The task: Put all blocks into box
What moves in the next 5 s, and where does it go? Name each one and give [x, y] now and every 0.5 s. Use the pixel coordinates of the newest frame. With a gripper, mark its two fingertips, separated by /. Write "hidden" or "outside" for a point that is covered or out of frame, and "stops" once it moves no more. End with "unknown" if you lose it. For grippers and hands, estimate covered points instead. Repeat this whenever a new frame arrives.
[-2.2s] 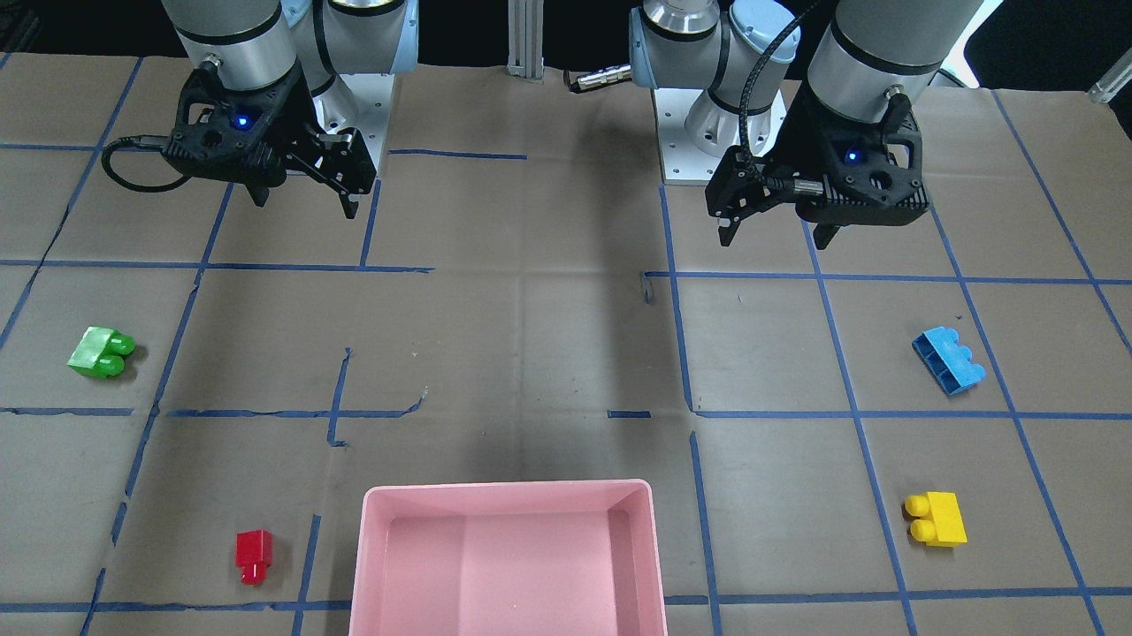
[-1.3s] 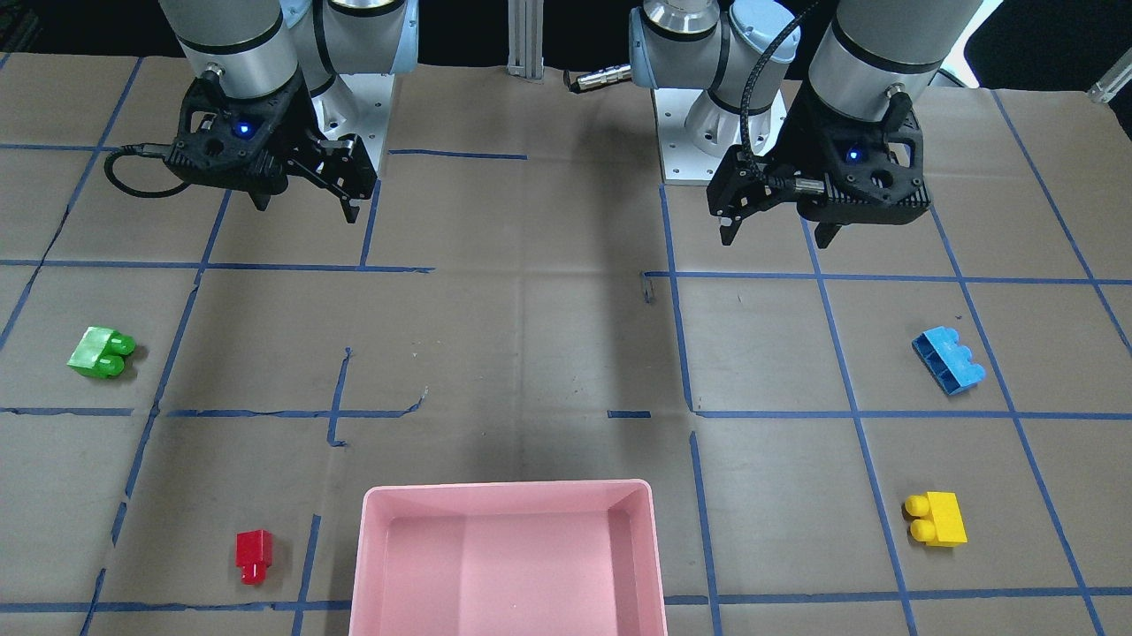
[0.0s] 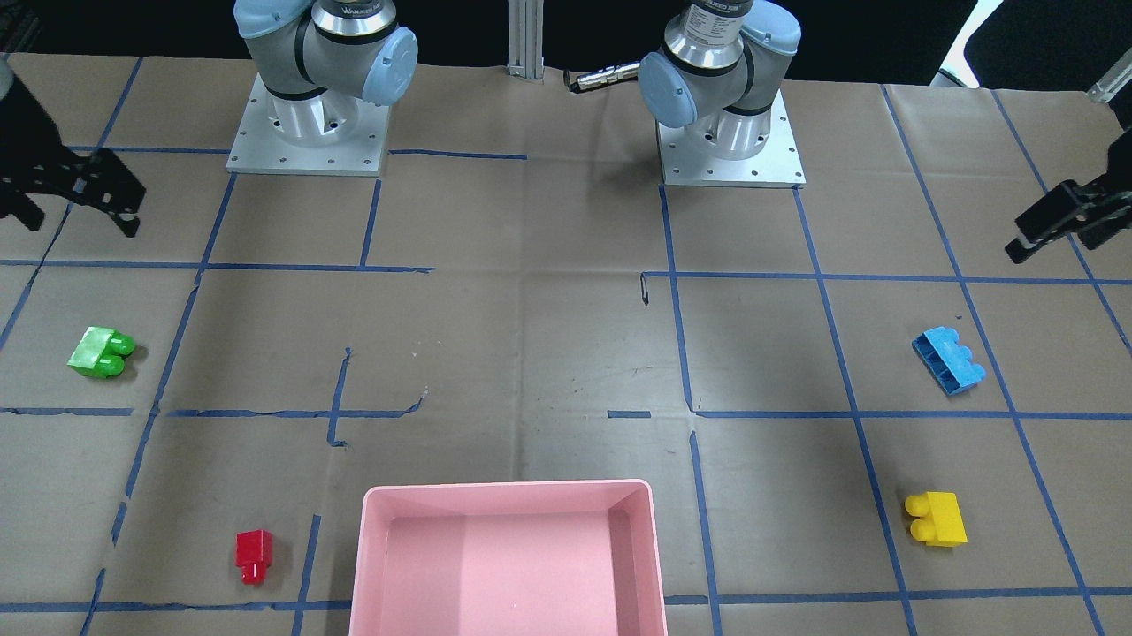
green block: [103, 353] [103, 353] [103, 353] [103, 353] [102, 355] [101, 356] [102, 358] [107, 367] [123, 398] [139, 429] [233, 484]
blue block: [948, 360] [948, 360] [948, 360] [948, 360] [948, 360] [948, 360] [948, 360] [948, 360] [948, 360] [948, 359] [974, 352]
robot's left gripper: [1076, 248]/[1008, 260] [1111, 237]/[1054, 246] [1062, 250]/[1015, 264] [1038, 310]/[992, 326] [1008, 338]/[967, 355] [991, 350]/[951, 368] [981, 359]/[941, 376] [977, 358]/[937, 375] [971, 359]/[933, 376] [962, 362]/[936, 373] [975, 355]/[948, 367]
robot's right gripper: [135, 234]/[47, 227] [84, 281]/[7, 269] [87, 321]/[17, 310] [98, 342]/[33, 331] [110, 349]/[47, 340] [127, 359]/[65, 352] [135, 359]/[75, 352] [125, 357]/[84, 352] [66, 350]/[18, 345] [82, 396]/[19, 399] [345, 507]/[290, 521]

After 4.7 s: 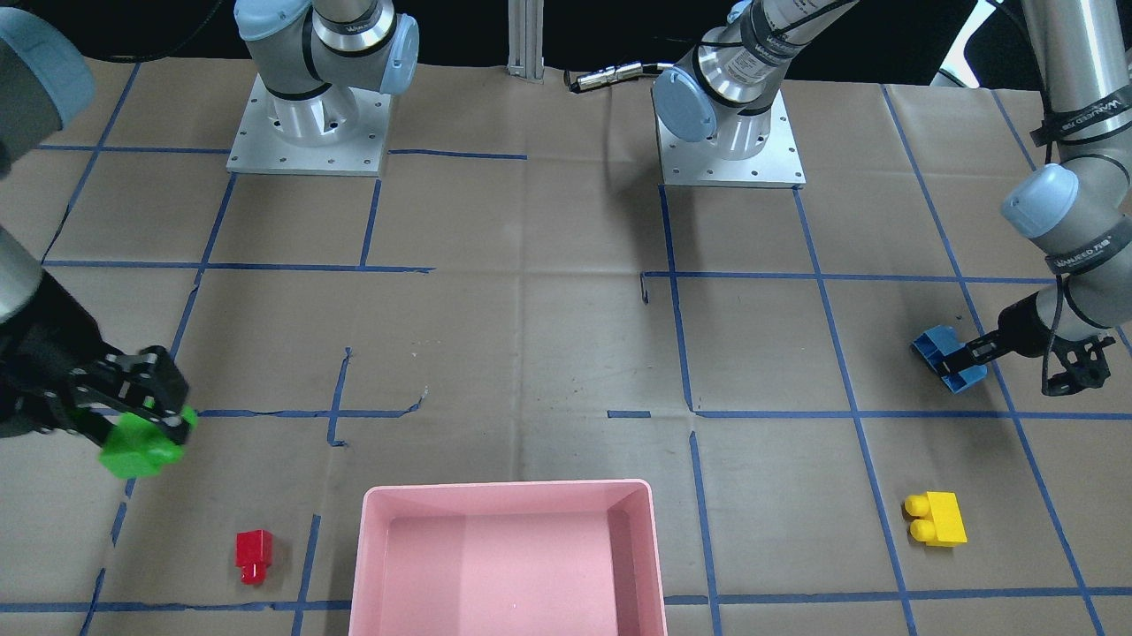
green block: [145, 442] [294, 515] [443, 587] [489, 615] stops
blue block: [948, 359] [992, 348] [1035, 338] [1010, 355] [914, 402] [744, 479] [641, 532] [578, 570] [576, 575] stops
red block: [253, 556] [253, 556] [253, 556] [253, 556] [253, 556] [253, 556] [253, 556] [253, 556] [239, 560] [225, 563] [249, 570]
robot's left gripper: [964, 360]/[938, 371] [992, 348]/[965, 360] [1054, 335]/[1020, 345] [1056, 358]/[1009, 361] [942, 416]/[885, 408] [763, 493]/[704, 483] [641, 570]/[585, 563] [613, 582]/[553, 580] [637, 569]/[551, 571] [800, 543]/[710, 550] [1009, 494]/[924, 490]
robot's right gripper: [182, 438]/[121, 446] [430, 554]/[376, 569] [511, 592]/[458, 608] [502, 575]/[420, 599] [303, 507]/[213, 528] [239, 506]/[150, 518] [249, 547]/[168, 556] [274, 538]/[200, 546] [281, 535]/[219, 542] [268, 546]/[240, 549] [241, 539]/[209, 543]

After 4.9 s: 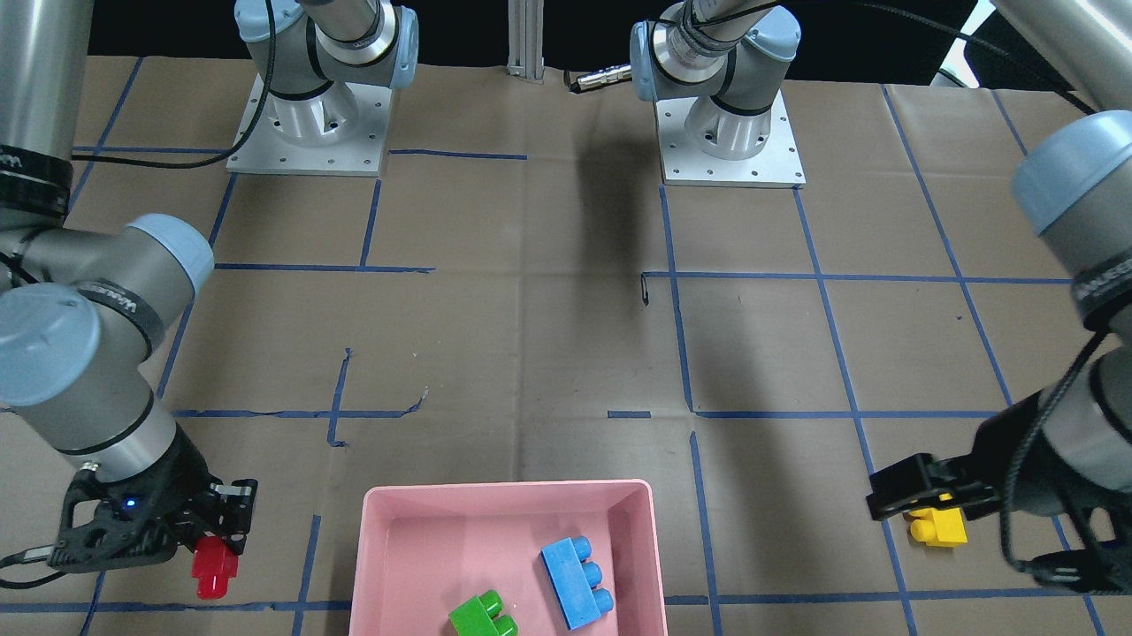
red block: [214, 565] [351, 582] [465, 597] [531, 609] stops
yellow block: [936, 518] [936, 518] [936, 518] [936, 518] [937, 519] [939, 521] [930, 519] [915, 516] [899, 514] [789, 531] [614, 561]
robot's left gripper: [966, 508]/[880, 507] [1085, 478]/[1002, 464] [1049, 522]/[976, 506] [984, 529]/[919, 515] [963, 527]/[900, 513] [957, 529]/[904, 517] [963, 533]/[921, 524] [1028, 524]/[977, 513] [999, 508]/[943, 498] [769, 526]/[712, 523] [634, 566]/[579, 567]
robot's right gripper: [241, 545]/[211, 549] [345, 535]/[315, 539] [490, 571]/[462, 575] [522, 557]/[454, 567] [481, 467]/[405, 482] [365, 288]/[280, 306] [342, 170]/[257, 173] [344, 170]/[263, 166] stops

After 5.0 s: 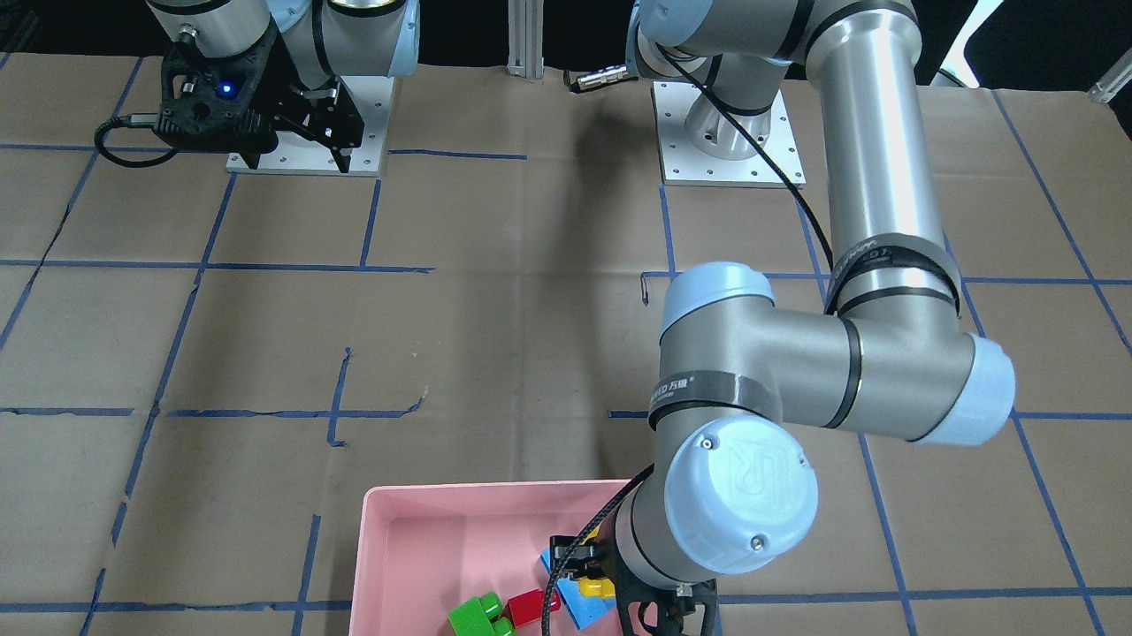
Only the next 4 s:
yellow block: [600, 564] [606, 552] [611, 540] [615, 532] stops
robot's left gripper: [632, 569]/[578, 570] [627, 573]/[568, 575] [649, 556]/[566, 560] [767, 457]/[673, 453] [839, 304]/[748, 291] [810, 248]/[726, 236] [803, 257]/[718, 246] stops

